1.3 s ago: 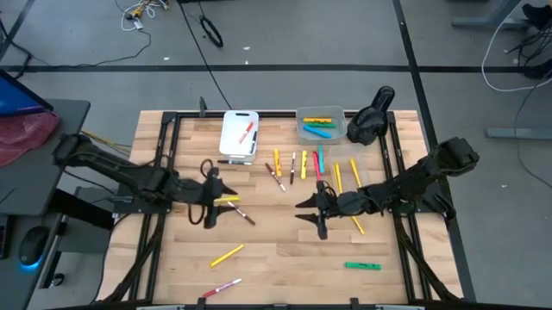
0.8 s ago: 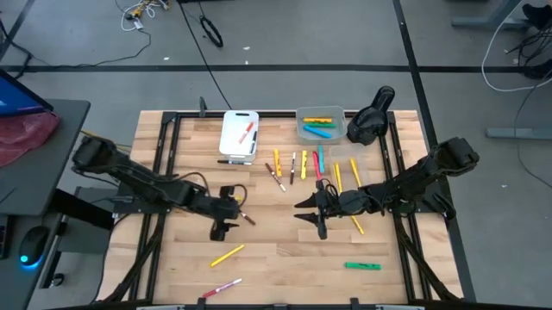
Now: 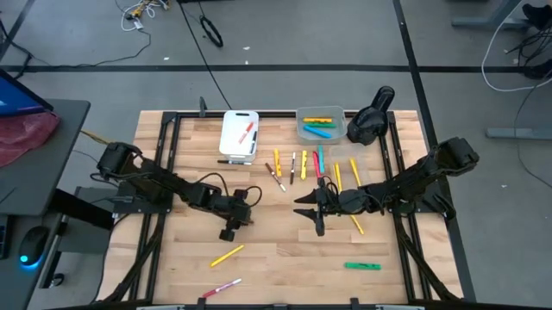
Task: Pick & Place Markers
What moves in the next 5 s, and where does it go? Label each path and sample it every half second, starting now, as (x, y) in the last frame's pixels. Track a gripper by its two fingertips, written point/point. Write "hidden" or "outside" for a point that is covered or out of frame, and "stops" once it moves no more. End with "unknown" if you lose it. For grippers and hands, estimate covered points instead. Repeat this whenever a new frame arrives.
brown and white marker: (241, 214) hidden hidden hidden hidden hidden hidden hidden (229, 133) stops
yellow marker: (354, 220) (354, 220) (354, 220) (354, 220) (354, 220) (354, 220) (353, 219) (352, 219) (350, 218) (348, 201) (347, 179)
robot's left gripper: (250, 217)/(249, 223) (268, 202)/(268, 204) (251, 120)/(252, 121) (246, 120)/(248, 122) (245, 126)/(247, 127) (247, 121)/(252, 126) (267, 152)/(269, 158) (270, 162)/(272, 169) stops
robot's right gripper: (294, 210)/(294, 201) (293, 209)/(294, 201) (293, 206)/(295, 198) (293, 205)/(294, 197) (293, 205)/(294, 197) (295, 221)/(295, 212) (341, 228)/(344, 219) (356, 225)/(364, 216) (356, 224)/(356, 223) (341, 225)/(341, 224) (358, 181)/(359, 181)

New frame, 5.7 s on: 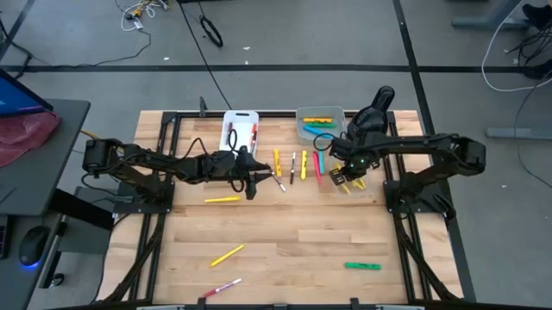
green highlighter: (363, 266) (363, 266) (363, 266) (363, 266) (363, 266) (363, 266) (363, 266) (342, 252) (292, 212) hidden hidden
robot's right gripper: (348, 180)/(350, 179) (343, 179)/(348, 176) (328, 196)/(330, 191) (334, 250)/(333, 245) (357, 273)/(356, 256) (371, 280)/(370, 262) (362, 270)/(362, 257) (342, 253)/(342, 250) (292, 213)/(292, 211) (307, 137)/(308, 134) (320, 126)/(320, 124)

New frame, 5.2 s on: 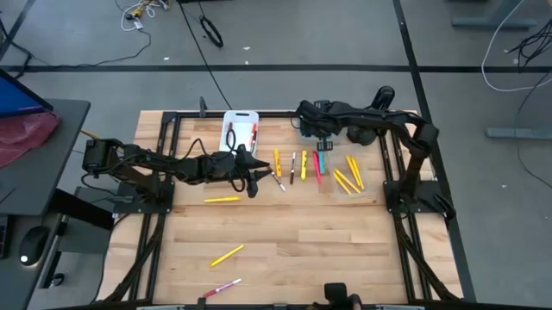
yellow marker: (228, 256) (228, 256) (228, 256) (228, 256) (228, 256) (228, 256) (228, 256) (228, 256) (228, 256) (229, 247) (251, 223)
robot's left gripper: (270, 164)/(272, 171) (270, 164)/(272, 171) (270, 164)/(272, 171) (270, 164)/(272, 171) (269, 166)/(271, 174) (258, 191)/(259, 200) (253, 210)/(251, 220) (239, 237)/(236, 257) (226, 242)/(228, 258) (228, 236)/(229, 243) (244, 221)/(244, 223)
robot's right gripper: (322, 129)/(322, 126) (319, 134)/(319, 131) (316, 135)/(317, 131) (316, 132)/(316, 125) (299, 137)/(299, 135) (287, 204)/(287, 203) (293, 214)/(293, 212) (292, 208)/(292, 205) stops

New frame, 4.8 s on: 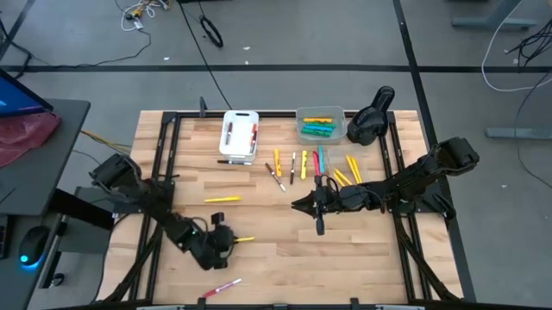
yellow marker: (237, 240) (271, 197) (278, 194) (279, 194) (279, 194) (278, 205) (279, 211) (279, 211) (285, 205) (290, 198) (293, 198)
robot's left gripper: (236, 234)/(237, 236) (271, 198)/(271, 200) (282, 190)/(281, 192) (281, 193)/(281, 196) (281, 193)/(281, 196) (282, 189)/(281, 196) (273, 202)/(273, 204) (268, 208)/(267, 219) (267, 207)/(267, 208) (277, 194)/(277, 195) (282, 200)/(282, 202)
robot's right gripper: (292, 207)/(292, 204) (296, 204)/(296, 201) (306, 194)/(307, 184) (288, 191)/(291, 178) (286, 193)/(287, 186) (286, 190)/(286, 190) (288, 201)/(288, 199) (289, 206)/(289, 202) (295, 211)/(296, 208) (301, 209)/(305, 198) (295, 204)/(296, 190)

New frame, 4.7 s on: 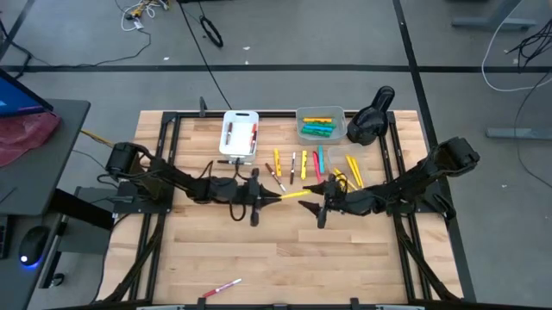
yellow marker: (292, 195) (294, 200) (303, 198) (316, 191) (330, 183) (343, 175) (339, 177) stops
robot's left gripper: (281, 197)/(282, 198) (282, 200)/(282, 202) (282, 196)/(282, 203) (281, 193)/(281, 203) (280, 194)/(281, 204) (280, 193)/(281, 204) (280, 195)/(281, 205) (269, 215)/(269, 227) (243, 239)/(243, 252) (240, 276)/(237, 293) (218, 268)/(218, 282)
robot's right gripper: (298, 202)/(303, 189) (294, 205)/(294, 195) (298, 201)/(299, 199) (342, 168)/(344, 166) (348, 171)/(349, 170) (345, 175)/(347, 173) (337, 166)/(343, 160) (312, 184)/(313, 177) (296, 217)/(296, 213) stops

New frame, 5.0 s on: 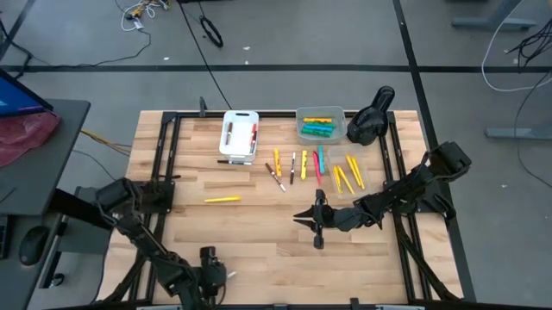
pink and white marker: (219, 283) (223, 256) hidden hidden (239, 130) hidden hidden hidden (230, 142) stops
robot's left gripper: (218, 268)/(218, 282) (219, 257)/(219, 259) (251, 196)/(251, 198) (258, 131)/(259, 132) (249, 126)/(251, 127) (246, 135)/(249, 136) (238, 133)/(245, 139) (245, 156)/(248, 167) (233, 204)/(234, 214) (225, 194)/(227, 203) (218, 171)/(223, 178)
robot's right gripper: (294, 220)/(294, 217) (294, 220)/(294, 217) (294, 220)/(294, 217) (294, 219)/(294, 216) (293, 216)/(294, 213) (293, 216)/(294, 213) (293, 216)/(294, 213) (292, 212)/(293, 209) (292, 212)/(293, 209) (289, 202)/(290, 199) (289, 201)/(290, 198)

